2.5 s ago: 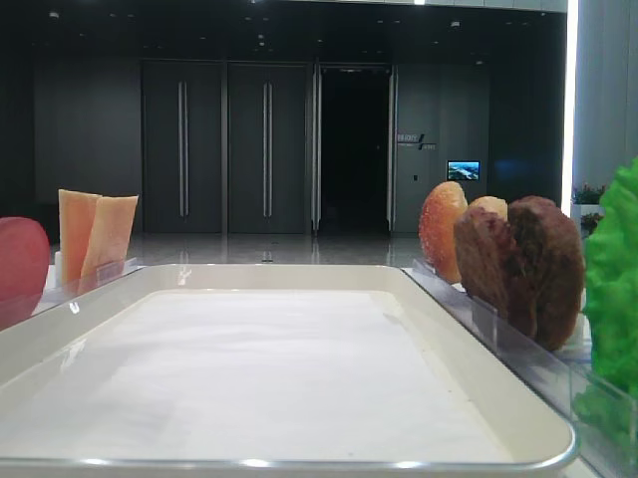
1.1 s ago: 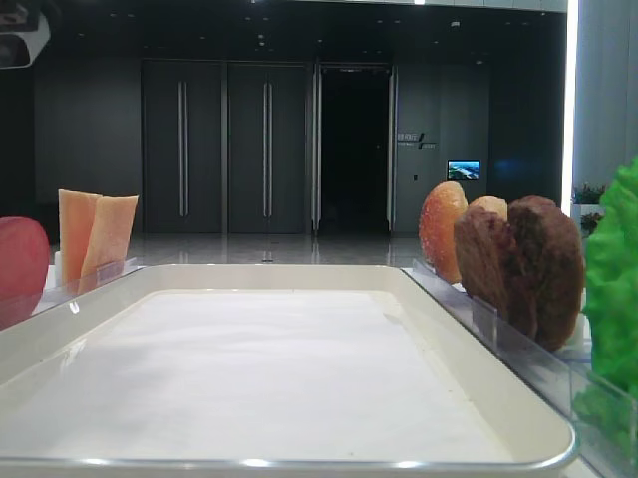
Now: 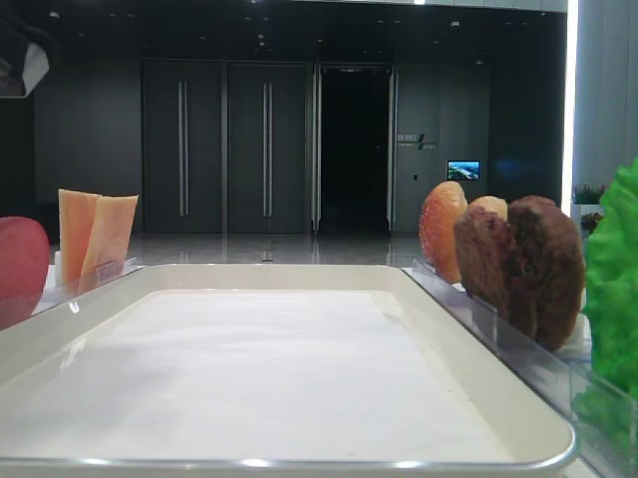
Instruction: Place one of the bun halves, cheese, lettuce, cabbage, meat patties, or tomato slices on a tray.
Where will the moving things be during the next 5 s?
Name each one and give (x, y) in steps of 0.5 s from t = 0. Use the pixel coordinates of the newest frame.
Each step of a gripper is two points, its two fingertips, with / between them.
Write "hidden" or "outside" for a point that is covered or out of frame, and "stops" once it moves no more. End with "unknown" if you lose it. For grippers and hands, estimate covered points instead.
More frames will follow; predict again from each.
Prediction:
toasted bottom bun half: hidden hidden hidden (0, 214) (54, 177) (129, 171) (228, 254) (270, 304) (279, 320) (267, 333) (247, 362)
robot's left gripper: outside outside outside outside (11, 146)/(44, 135) (99, 153)/(128, 139) (212, 239)/(238, 223) (242, 271)/(267, 254) (247, 298)/(272, 281) (244, 312)/(278, 289) (150, 337)/(244, 289)

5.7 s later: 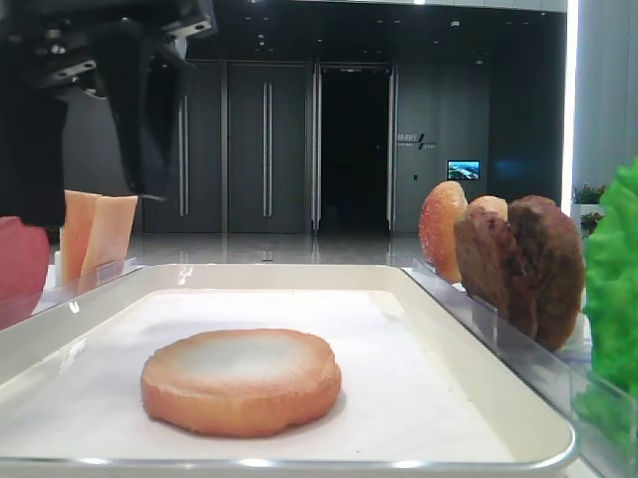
robot's left gripper: (54, 245)/(147, 223) (36, 209)/(123, 195) (28, 155)/(114, 139) (9, 145)/(91, 135) (0, 145)/(79, 139) outside/(46, 126) outside outside outside outside outside

